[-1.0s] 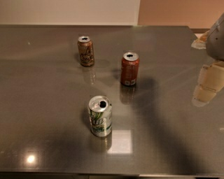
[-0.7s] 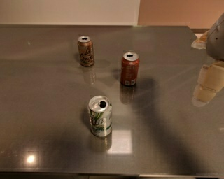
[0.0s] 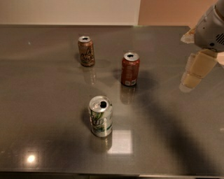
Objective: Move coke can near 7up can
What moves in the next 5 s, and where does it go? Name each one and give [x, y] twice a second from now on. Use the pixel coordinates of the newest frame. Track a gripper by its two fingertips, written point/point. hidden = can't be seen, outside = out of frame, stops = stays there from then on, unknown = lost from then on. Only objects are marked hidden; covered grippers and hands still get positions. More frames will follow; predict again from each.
red coke can: [130, 69] [130, 69] [130, 69] [130, 69] [130, 69] [130, 69] [130, 69] [130, 71] [129, 73] [128, 83] [127, 92]
robot gripper: [184, 90]/[182, 40] [169, 83]/[168, 39] [154, 76]/[155, 38] [146, 76]/[146, 40] [138, 76]/[138, 41] [132, 76]/[133, 44] [128, 73]/[128, 52] [129, 74]/[128, 55] [129, 75]/[127, 58] [130, 85]/[124, 66] [131, 96]/[122, 75]

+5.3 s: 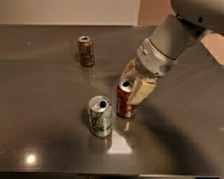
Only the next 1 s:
red coke can: [127, 98] [127, 103] [126, 105]
robot gripper: [131, 103]/[121, 80] [131, 108]/[121, 85] [131, 110]/[120, 87]

